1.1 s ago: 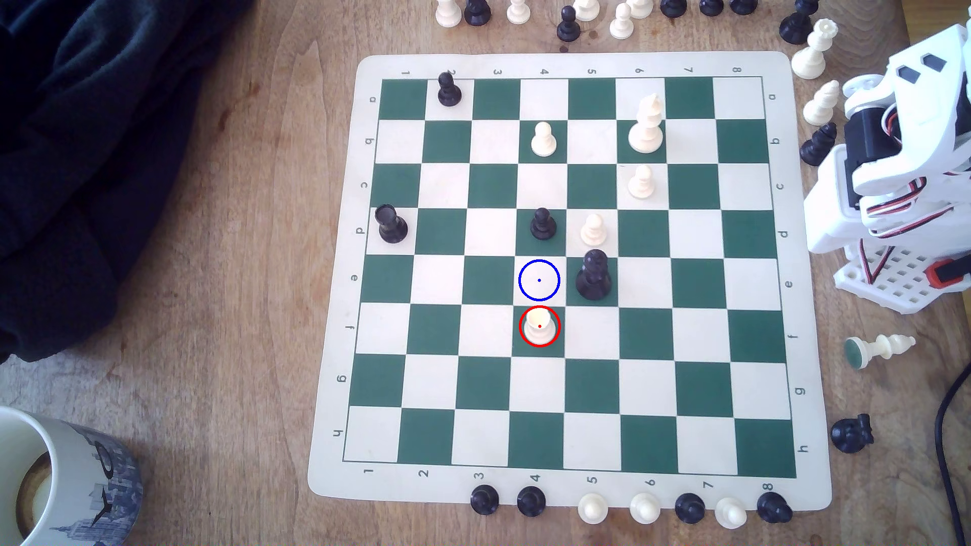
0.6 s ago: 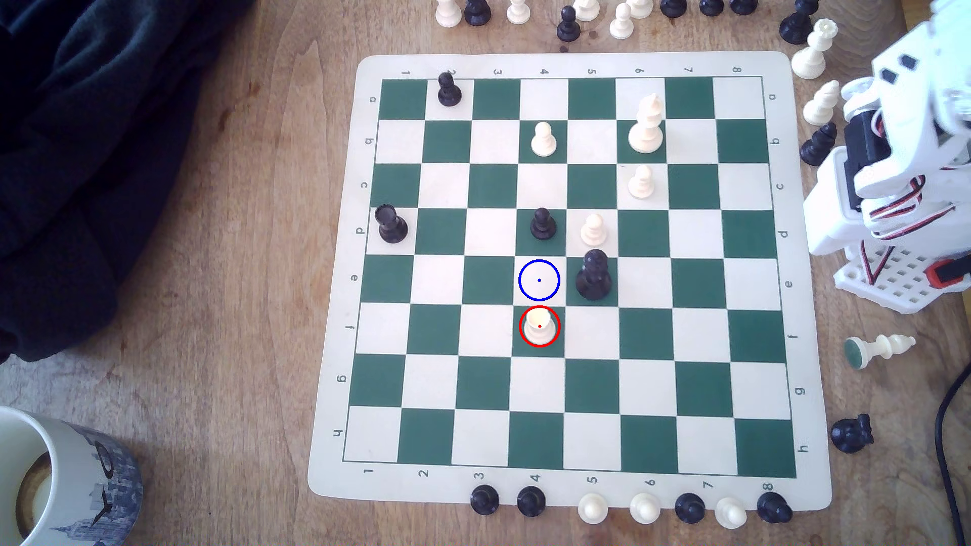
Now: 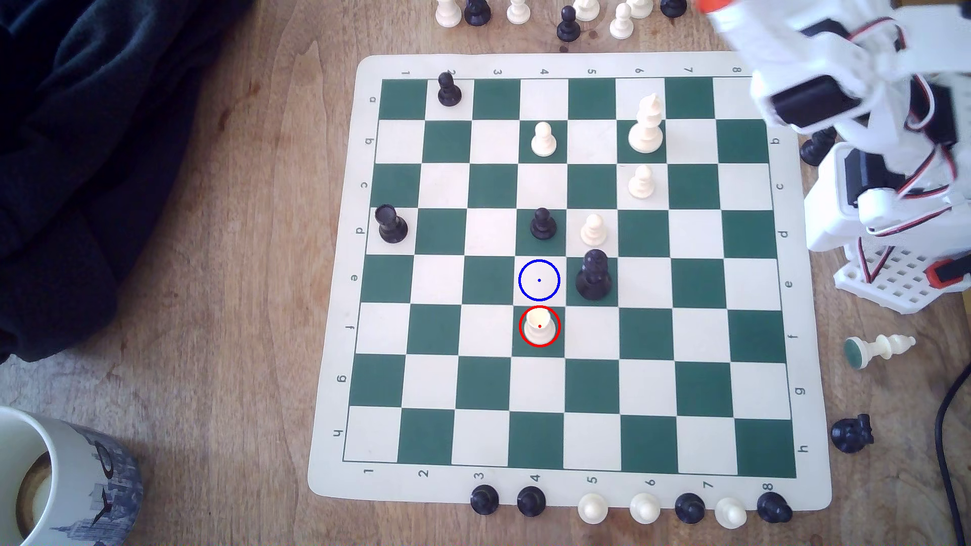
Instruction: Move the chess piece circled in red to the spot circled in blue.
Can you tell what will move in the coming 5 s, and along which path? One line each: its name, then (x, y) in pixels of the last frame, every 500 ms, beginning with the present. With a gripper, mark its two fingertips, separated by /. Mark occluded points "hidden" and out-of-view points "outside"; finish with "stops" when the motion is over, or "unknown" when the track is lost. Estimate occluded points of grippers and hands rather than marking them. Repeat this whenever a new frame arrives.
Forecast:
gripper: outside (593, 169)/(588, 143) (569, 249)/(560, 217) (536, 282)/(530, 253) (536, 302)/(531, 271) (532, 322)/(527, 292) (537, 332)/(532, 303) (537, 340)/(532, 314) (538, 345)/(535, 330) (541, 338)/(538, 323) (541, 299)/(540, 284)

